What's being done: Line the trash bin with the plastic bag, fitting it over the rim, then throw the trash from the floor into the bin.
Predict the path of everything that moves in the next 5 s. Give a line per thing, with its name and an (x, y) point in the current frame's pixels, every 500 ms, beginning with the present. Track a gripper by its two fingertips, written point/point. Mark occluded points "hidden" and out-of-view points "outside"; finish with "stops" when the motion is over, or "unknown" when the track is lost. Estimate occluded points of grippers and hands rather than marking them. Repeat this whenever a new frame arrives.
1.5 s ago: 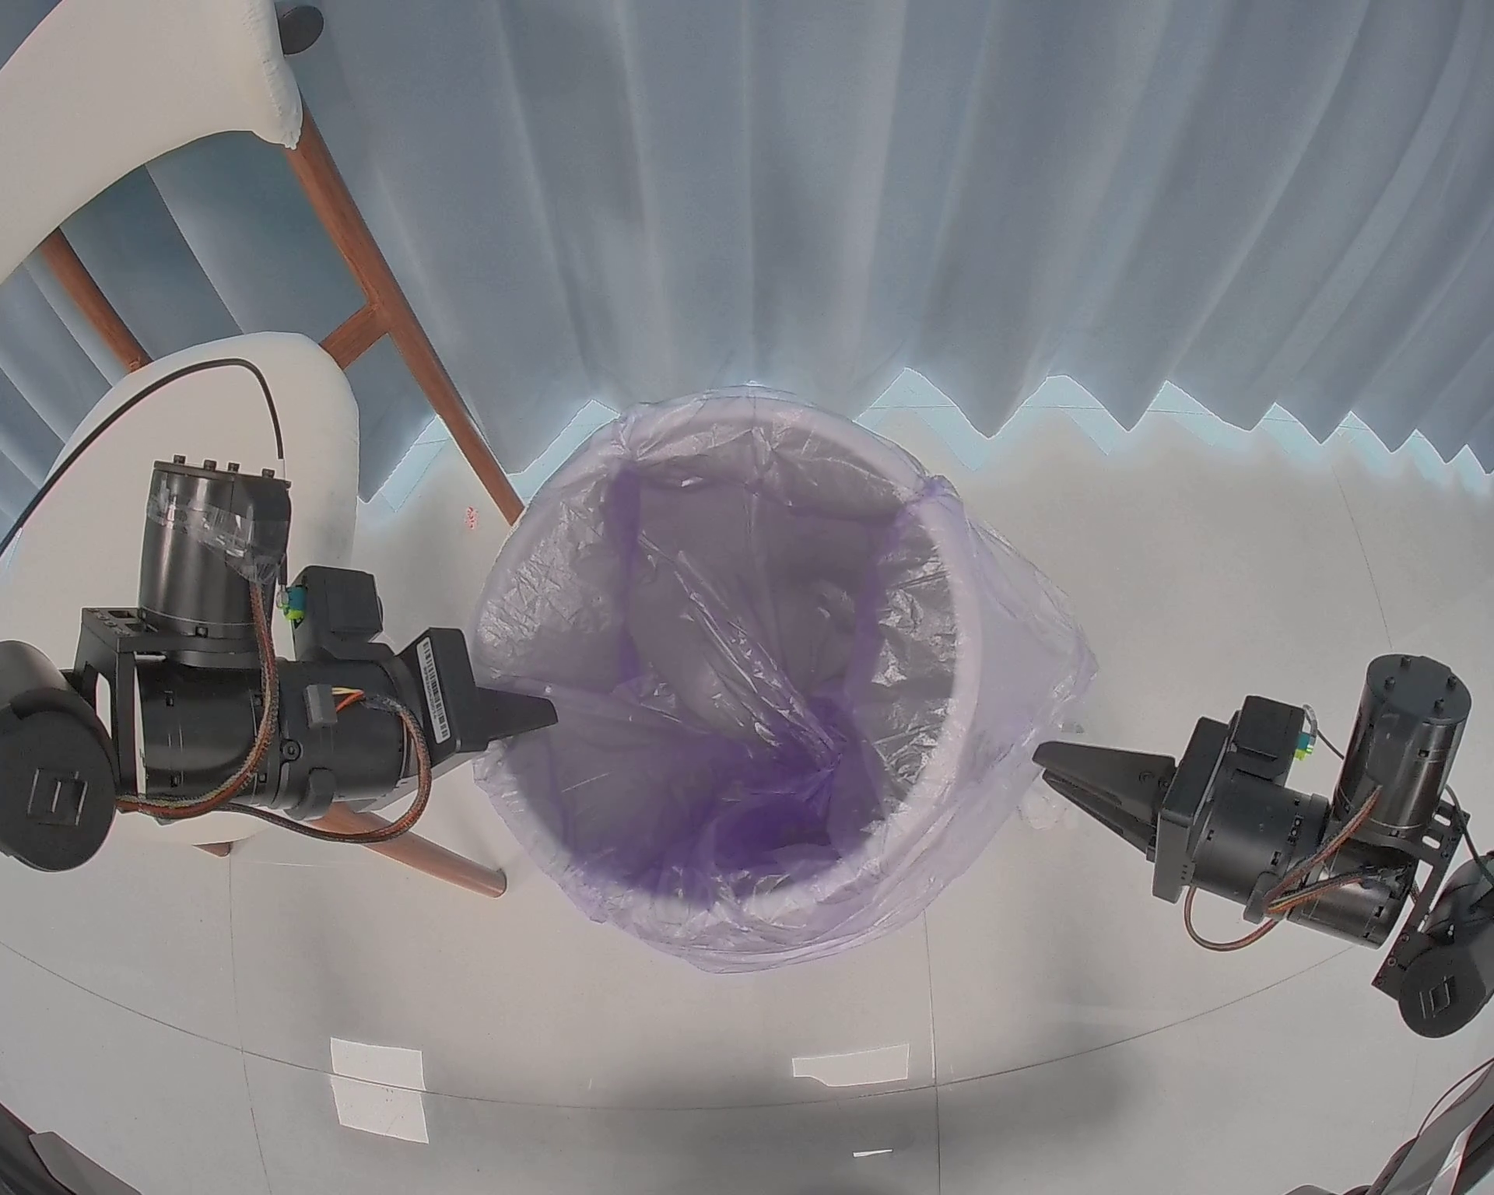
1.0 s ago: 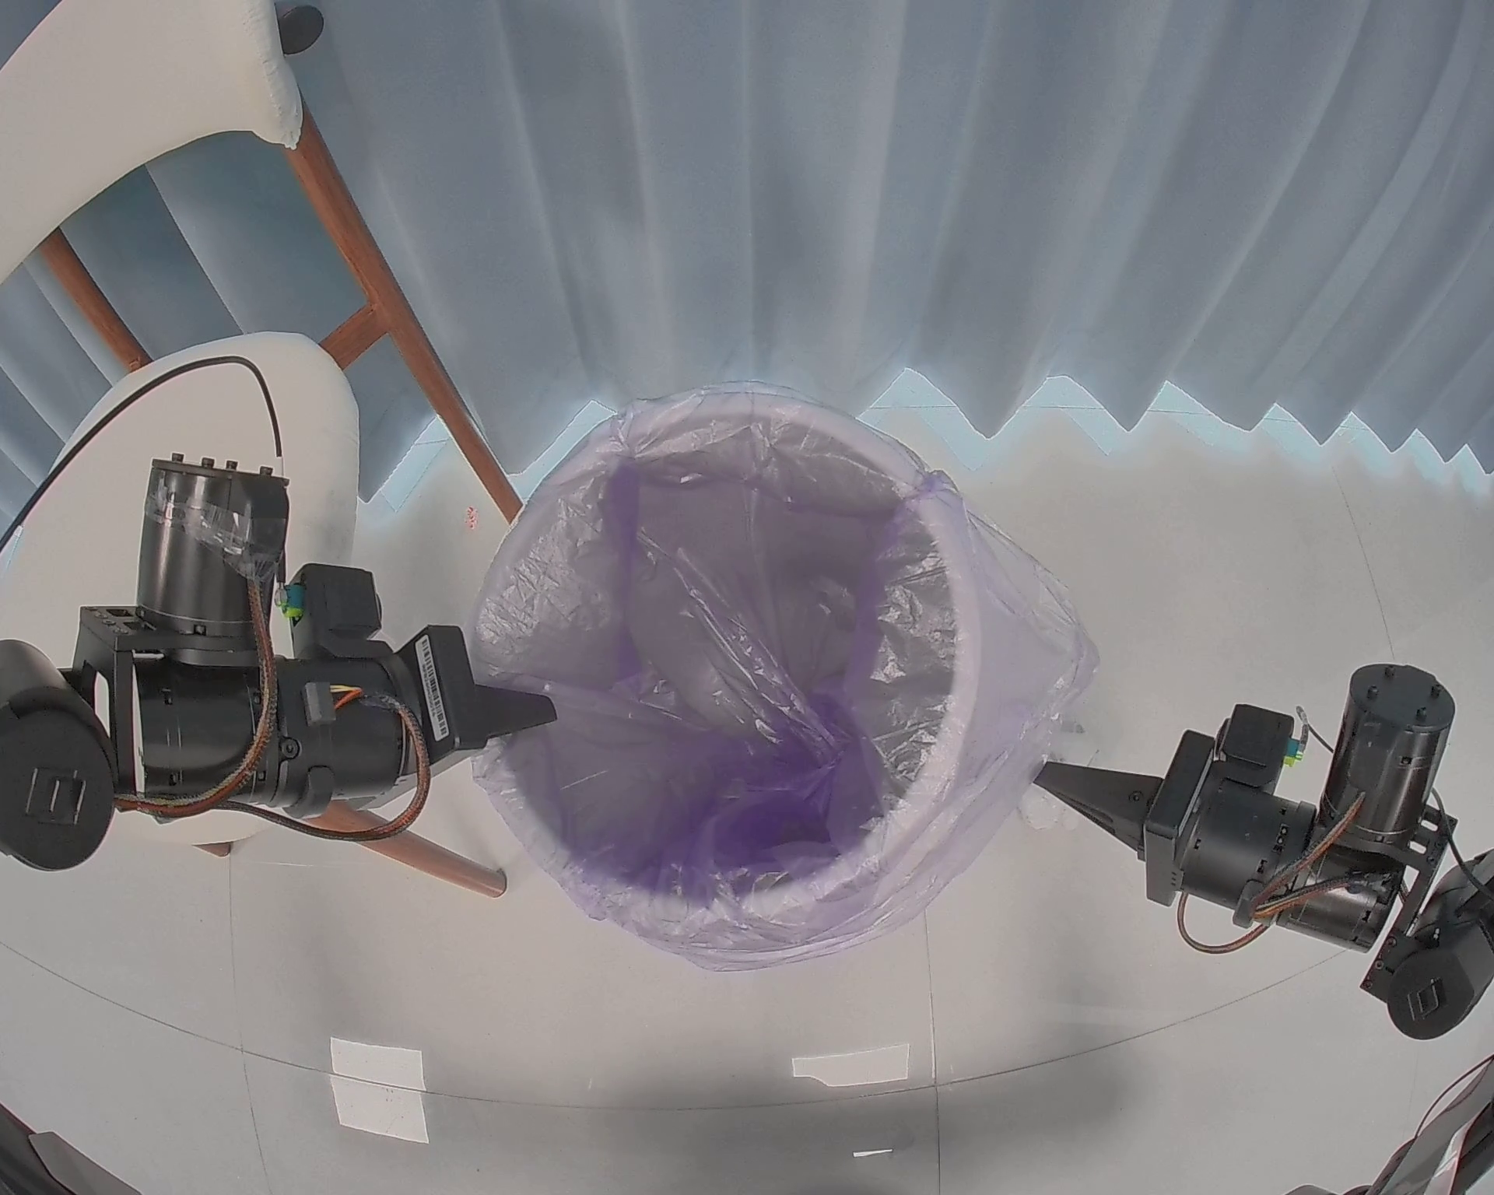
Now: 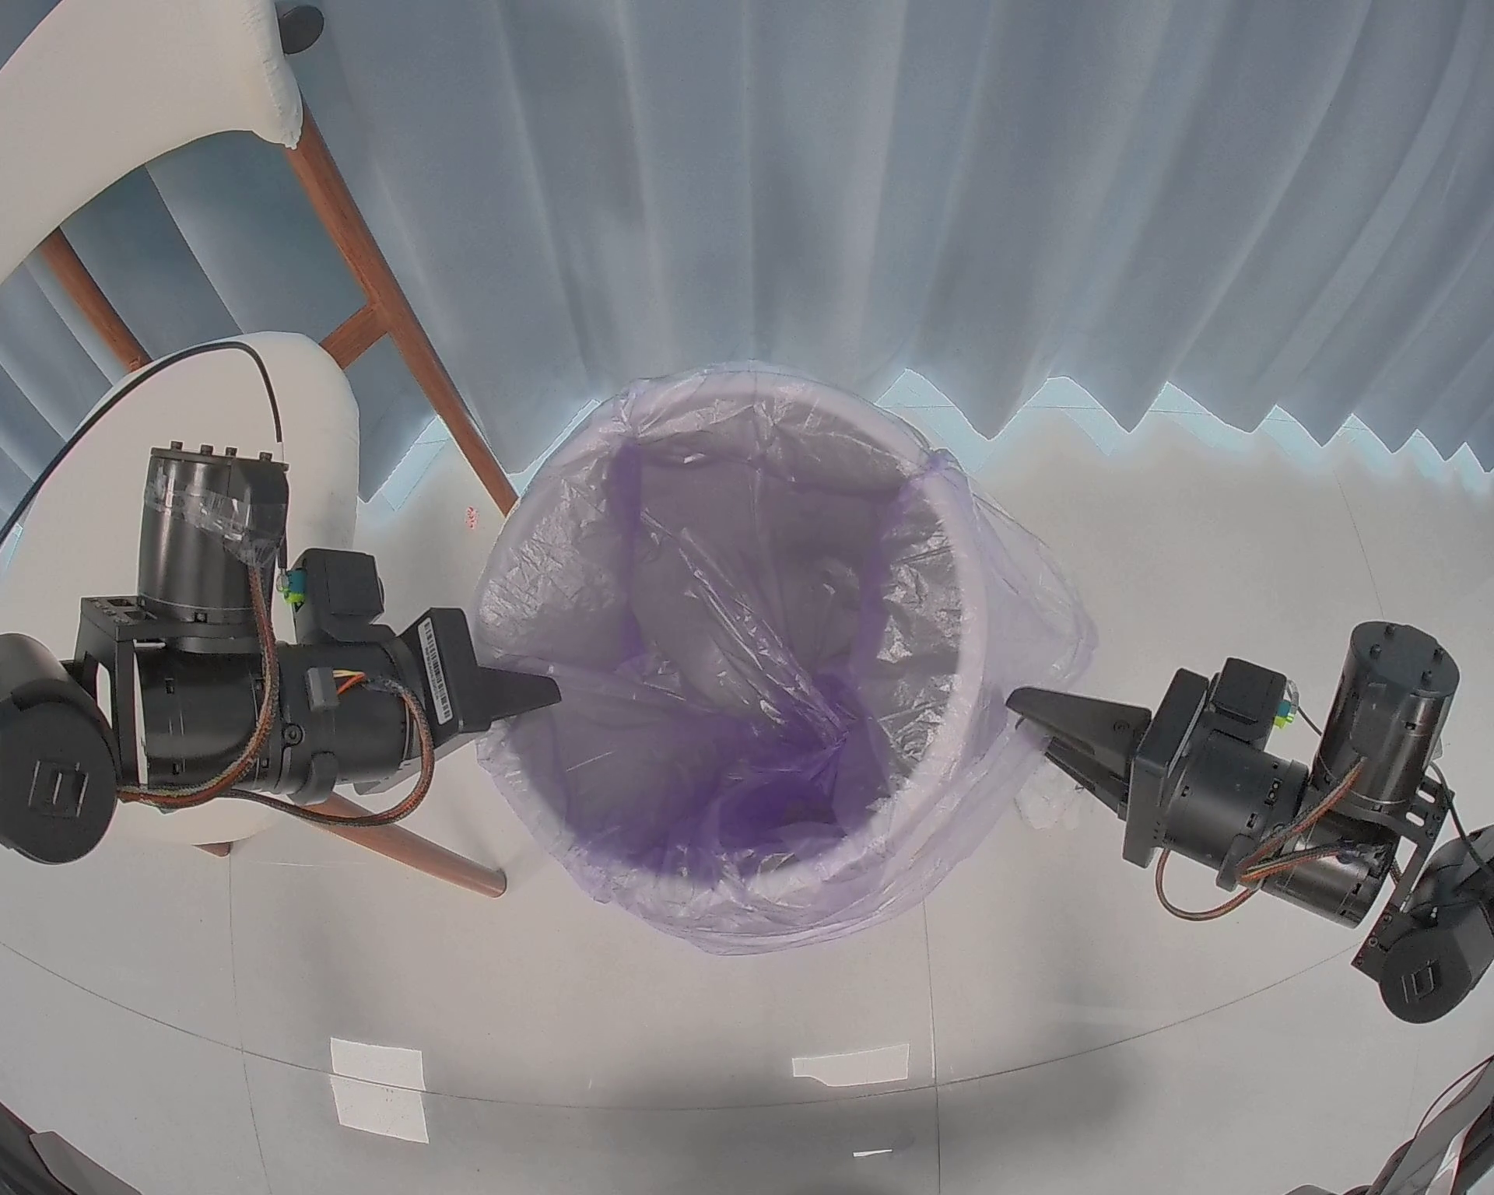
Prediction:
round white trash bin: (738, 640) (752, 632) (766, 624) (780, 616) (802, 492) (834, 496) (854, 509) (854, 527) (861, 562) (863, 551) (860, 545)
purple plastic bag: (770, 656) (778, 644) (786, 632) (794, 621) (806, 502) (833, 505) (847, 518) (847, 539) (857, 572) (857, 562) (855, 556)
robot's left gripper: (545, 703)/(558, 696) (550, 697)/(563, 689) (576, 755)/(590, 748) (582, 705)/(595, 694) (681, 611)/(691, 593) (727, 649)/(738, 630) (729, 653)/(740, 635) (728, 670)/(740, 651) (740, 708)/(753, 691) (755, 715)/(769, 697) (754, 708)/(767, 689)
robot's right gripper: (1019, 710)/(1024, 734) (1035, 800)/(1037, 804) (1039, 724)/(1058, 740) (1047, 820)/(1082, 870) (981, 759)/(1013, 828) (920, 715)/(968, 773) (897, 748)/(959, 775) (873, 782)/(945, 772) (876, 769)/(948, 765) (885, 757)/(956, 763) (922, 765)/(928, 765)

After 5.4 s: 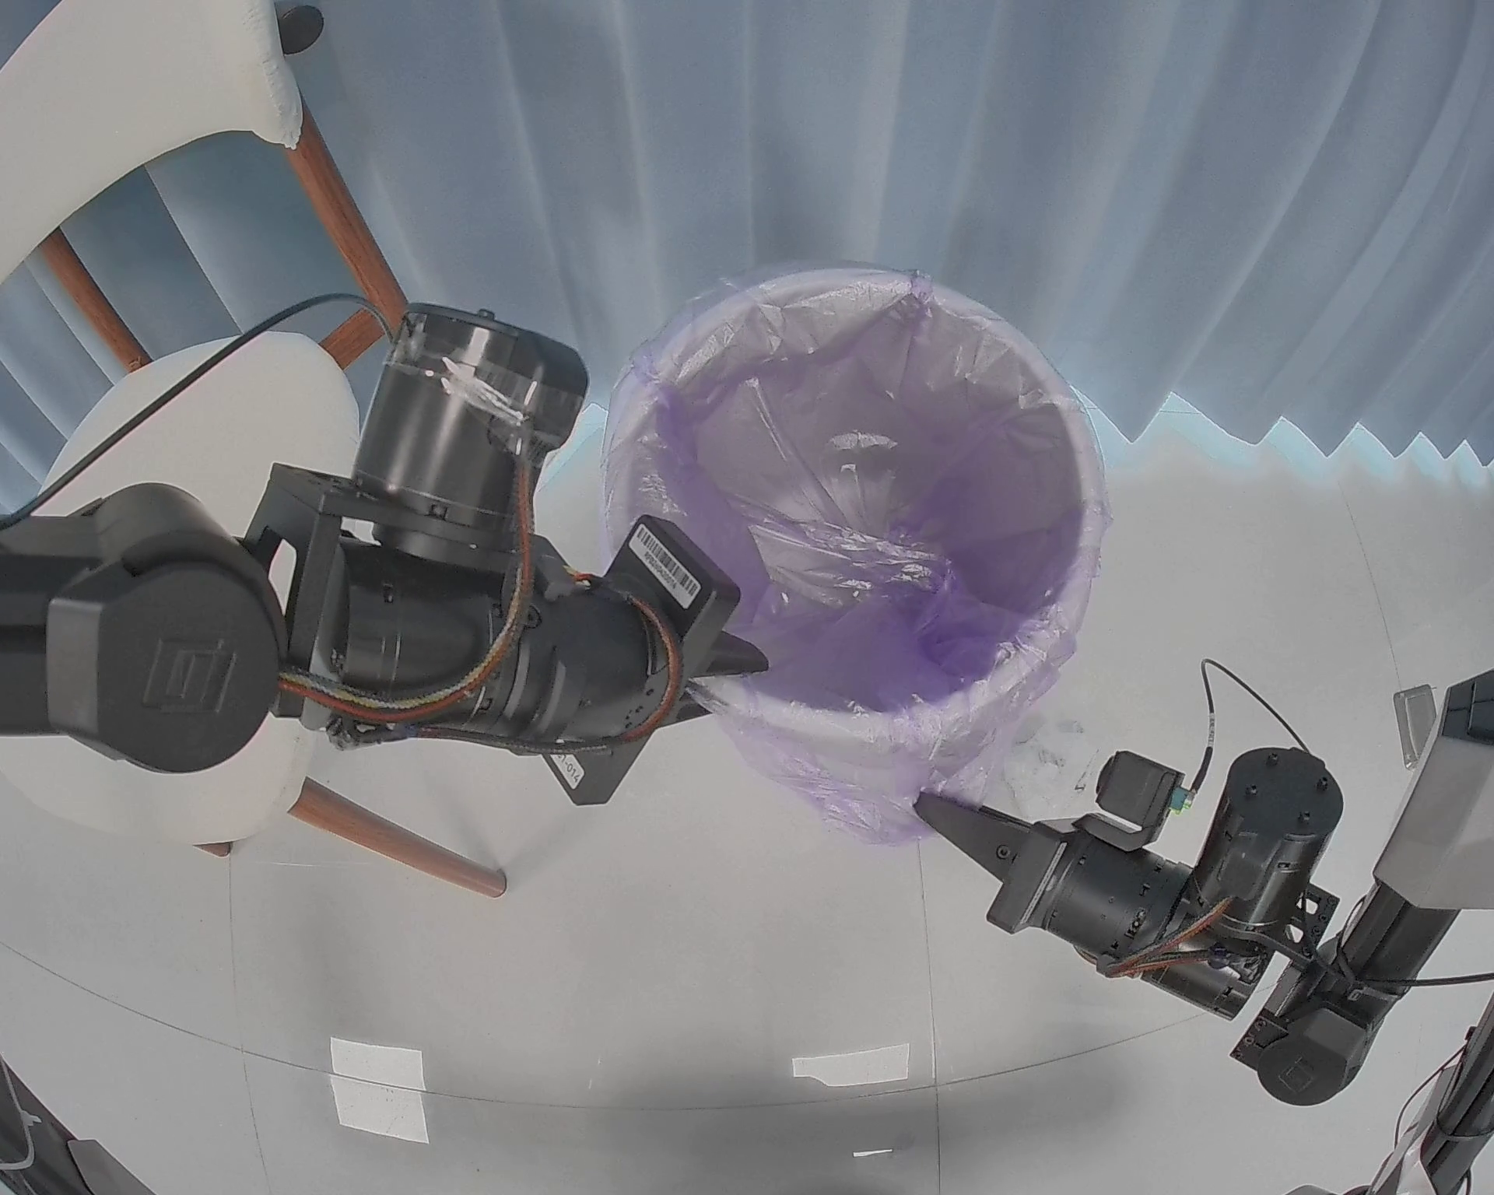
round white trash bin: (859, 525) (856, 542) (847, 552) (850, 595) (863, 665) (867, 710) (871, 755) (852, 766) (817, 756) stops
purple plastic bag: (854, 541) (851, 551) (842, 560) (845, 600) (856, 667) (861, 712) (866, 757) (844, 769) (804, 760) (794, 764) (796, 769)
robot's left gripper: (751, 686)/(764, 667) (742, 717)/(756, 697) (729, 713)/(743, 694) (717, 744)/(733, 731) (740, 791)/(755, 784) (750, 824)/(764, 819) (740, 834)/(754, 829) (714, 855)/(742, 845) (661, 787)/(783, 737) (539, 876)/(669, 831) (552, 822)/(660, 771)
robot's right gripper: (925, 806)/(930, 806) (937, 787)/(942, 788) (934, 813)/(1010, 826) (1077, 818)/(1133, 852) (1117, 782)/(1167, 826) (1125, 774)/(1177, 820) stops

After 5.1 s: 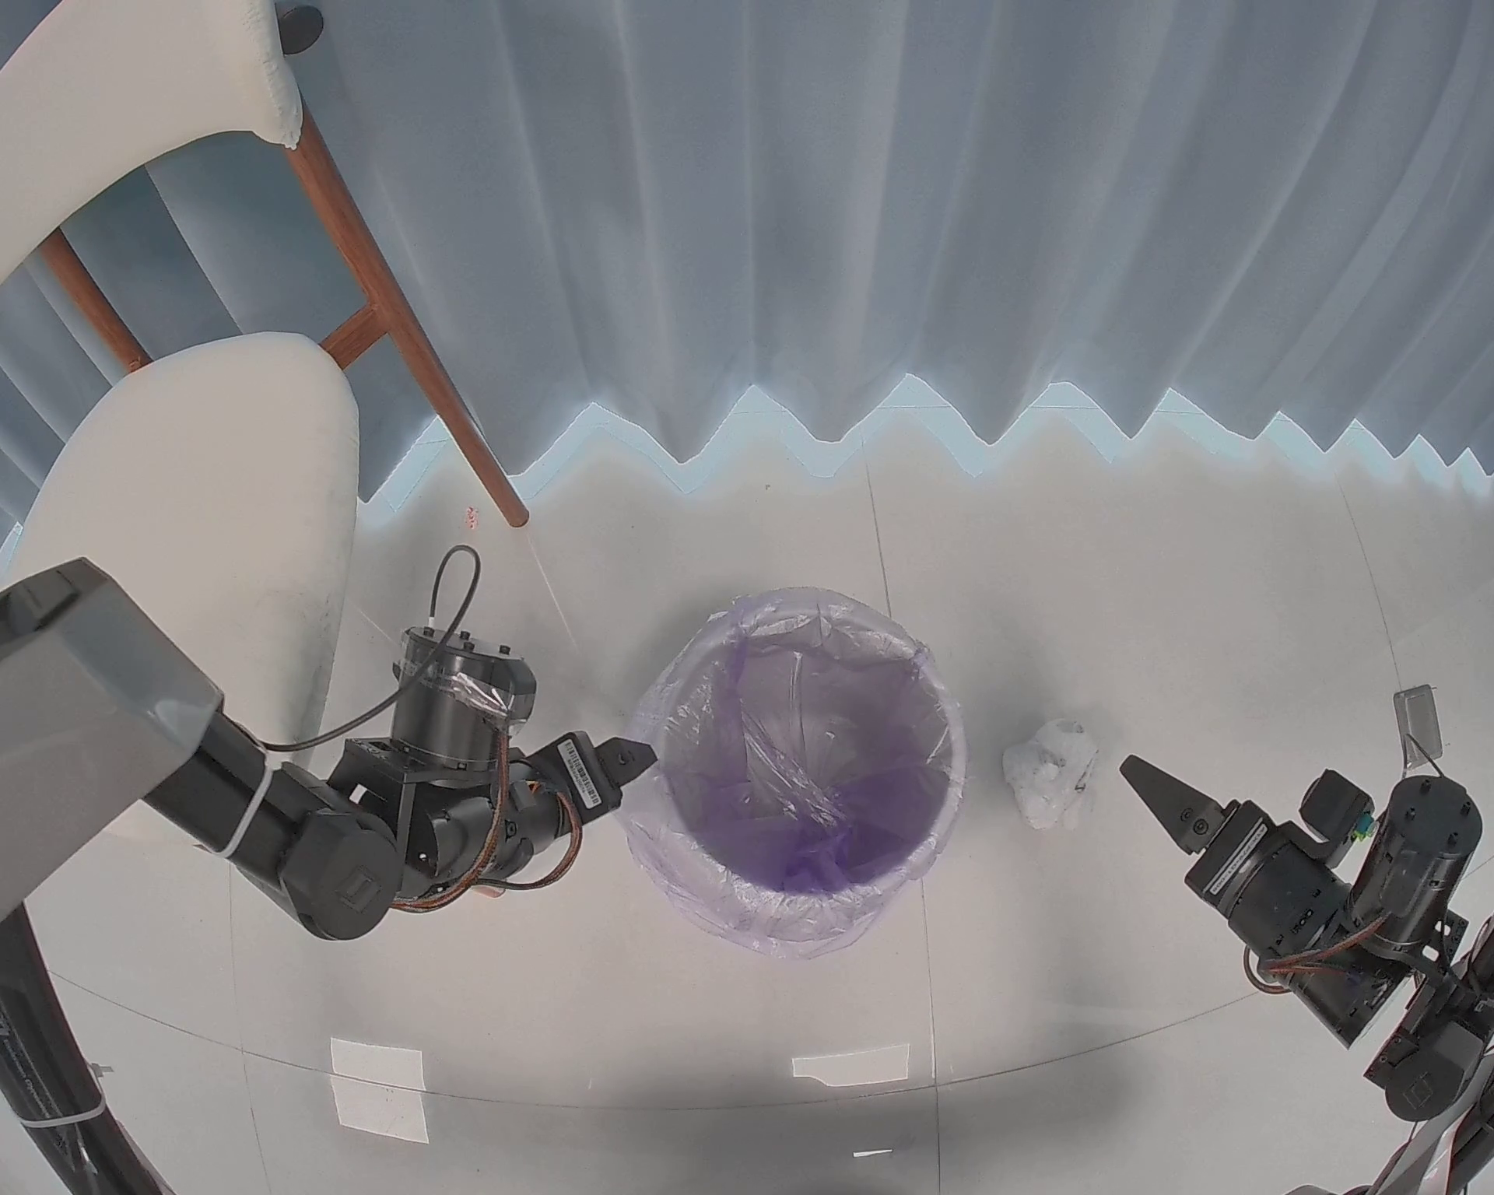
robot's left gripper: (549, 817)/(649, 761) (515, 867)/(594, 795) (577, 872)/(660, 816) (577, 884)/(662, 838) (504, 834)/(598, 777) (337, 778)/(405, 707) (216, 754)/(263, 698) (190, 781)/(246, 740) (185, 791)/(242, 751) stops
robot's right gripper: (1132, 771)/(1189, 821) (1128, 782)/(1188, 830) (1125, 787)/(1187, 834) (1120, 795)/(1183, 840) (1123, 794)/(1186, 842) (1165, 772)/(1225, 830) (1173, 788)/(1243, 827) (1123, 776)/(1198, 801) (1090, 765)/(1164, 786) (1060, 751)/(1135, 764) (1040, 749)/(1115, 758)

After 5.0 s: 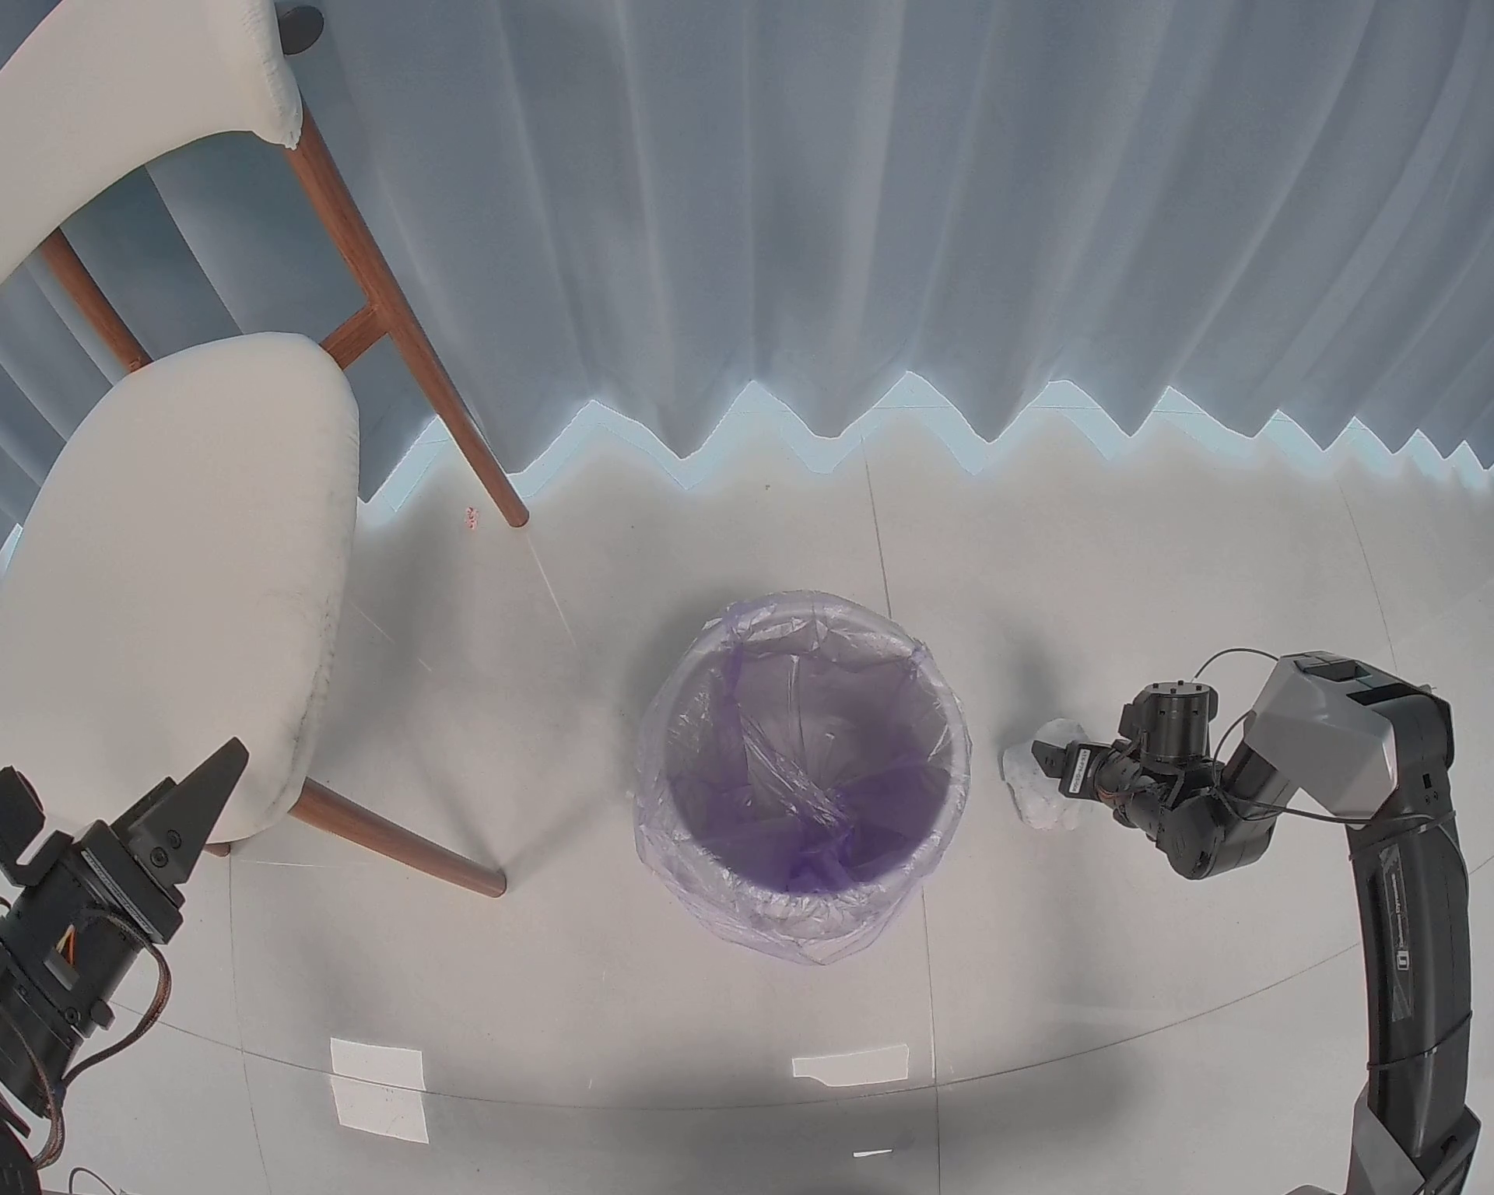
crumpled white trash: (1050, 773) (1053, 773) (1091, 765) (1151, 751) (1211, 738) (1231, 737) (1225, 743) (1219, 749) (1231, 748) (1259, 732) (1185, 695)
robot's left gripper: (176, 787)/(240, 754) (167, 789)/(231, 753) (163, 820)/(236, 802) (148, 852)/(231, 848) (124, 884)/(208, 893) (116, 1006)/(209, 1062) (55, 996)/(138, 1017) (75, 1002)/(159, 1034) (103, 1007)/(213, 1084) (79, 1008)/(182, 1057) (72, 1006)/(176, 1059)
robot's right gripper: (1040, 749)/(1115, 758) (1041, 755)/(1095, 761) (1073, 752)/(1081, 753) (1128, 756)/(1135, 757) (1218, 741)/(1225, 741) (1304, 696)/(1312, 696) (1299, 691)/(1307, 690) (1227, 710)/(1235, 707) (1244, 733)/(1252, 729) (1281, 713)/(1289, 710) (1209, 675)/(1218, 672)

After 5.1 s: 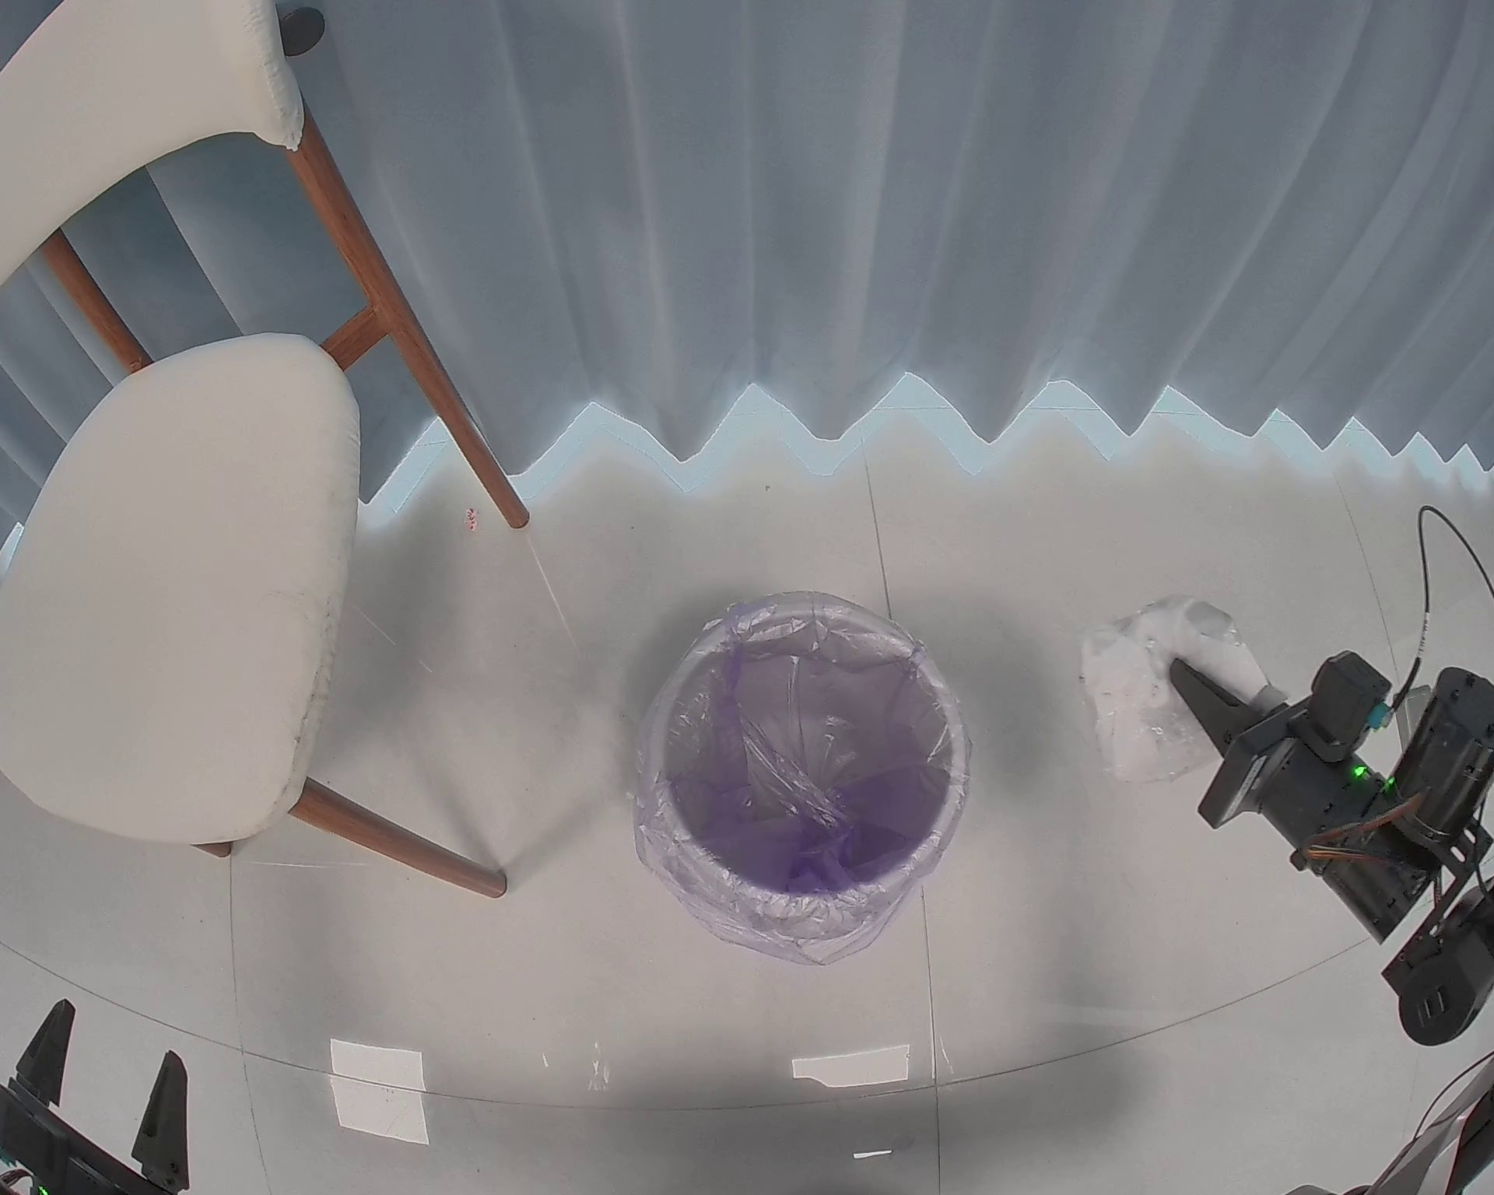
crumpled white trash: (1165, 686) (984, 681) (884, 686) (837, 712) (819, 730) (819, 754) stops
robot's right gripper: (1178, 674)/(1187, 670) (996, 660)/(1006, 657) (898, 671)/(908, 669) (858, 704)/(868, 702) (827, 705)/(863, 699) (801, 693)/(907, 679) (888, 634)/(1000, 630) (1170, 640)/(1264, 649) (1440, 639)/outside (1417, 884)/(1492, 867) (1403, 999)/(1482, 950)

